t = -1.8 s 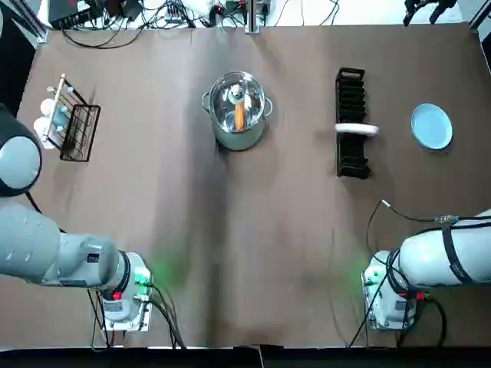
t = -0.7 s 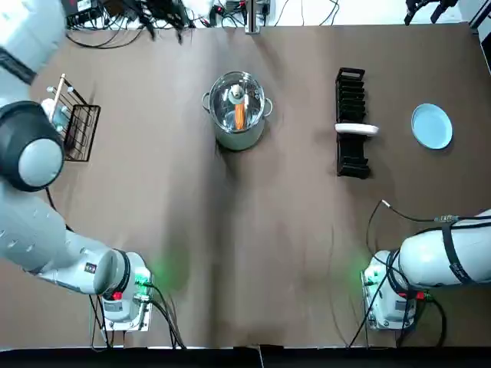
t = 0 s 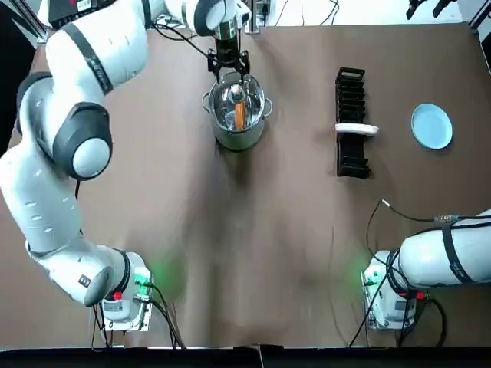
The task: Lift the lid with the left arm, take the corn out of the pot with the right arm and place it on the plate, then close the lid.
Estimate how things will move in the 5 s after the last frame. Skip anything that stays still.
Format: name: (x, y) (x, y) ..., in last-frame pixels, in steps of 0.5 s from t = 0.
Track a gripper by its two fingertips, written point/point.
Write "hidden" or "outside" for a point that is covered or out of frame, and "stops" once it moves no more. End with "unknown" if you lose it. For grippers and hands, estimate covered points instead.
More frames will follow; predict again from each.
glass pot lid: (237, 102) (237, 102) (237, 102) (237, 102) (237, 102) (237, 102) (237, 102) (235, 84) (206, 72) (172, 63) (153, 61)
left gripper: (218, 82)/(242, 82) (222, 86)/(245, 86) (226, 91)/(247, 91) (228, 94)/(248, 94) (228, 94)/(245, 94) (230, 96)/(242, 96) (231, 96)/(242, 96) (227, 78)/(239, 78) (198, 66)/(211, 66) (164, 57)/(176, 56) (144, 55)/(157, 54)
right gripper: (408, 18)/(435, 17) (404, 24)/(430, 23) (400, 30)/(425, 28) (396, 35)/(420, 34) (391, 39)/(415, 39) (388, 40)/(411, 40) (381, 41)/(403, 41) (360, 35)/(383, 36) (328, 32)/(351, 35) (293, 32)/(316, 36) (269, 47)/(291, 51)

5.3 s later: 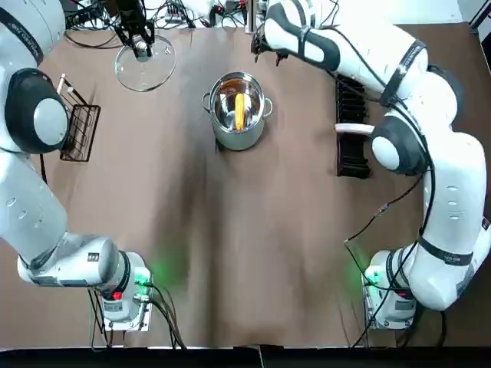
glass pot lid: (145, 63) (141, 64) (140, 65) (140, 67) (140, 67) (140, 67) (140, 67) (140, 66) (158, 66) (193, 74) (226, 89)
orange-yellow corn cob: (239, 112) (239, 112) (239, 112) (239, 112) (239, 111) (239, 110) (239, 108) (243, 96) (270, 59) (319, 36) (373, 44)
left gripper: (137, 57)/(150, 56) (132, 58)/(145, 57) (131, 59)/(143, 58) (131, 60)/(143, 60) (131, 61)/(143, 61) (131, 61)/(143, 61) (131, 61)/(143, 61) (131, 60)/(144, 59) (150, 60)/(163, 59) (185, 68)/(197, 67) (218, 83)/(231, 82)
right gripper: (255, 62)/(277, 65) (240, 78)/(260, 81) (234, 90)/(253, 93) (234, 101)/(250, 103) (233, 109)/(248, 111) (234, 108)/(247, 109) (234, 106)/(246, 107) (237, 94)/(249, 96) (264, 56)/(278, 59) (313, 34)/(326, 37) (368, 46)/(380, 47)

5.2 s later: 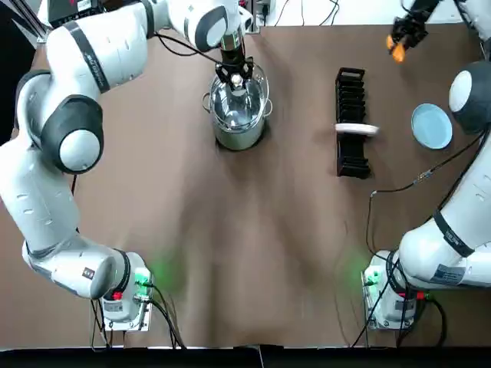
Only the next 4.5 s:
orange-yellow corn cob: (395, 48) (420, 86) (434, 116) (435, 122) (430, 126) stops
left gripper: (232, 89)/(244, 88) (233, 93)/(245, 92) (232, 96)/(244, 96) (229, 99)/(241, 98) (230, 100)/(242, 99) (230, 100)/(242, 100) (229, 98)/(243, 97) (226, 93)/(246, 92) (207, 67)/(232, 65) (164, 41)/(191, 43)
right gripper: (390, 51)/(401, 51) (416, 89)/(424, 88) (430, 119)/(437, 117) (429, 127)/(438, 124) (430, 122)/(442, 123) (433, 87)/(450, 85) (420, 44)/(442, 42) (410, 17)/(435, 13) (405, 21)/(431, 16) (403, 32)/(429, 26)

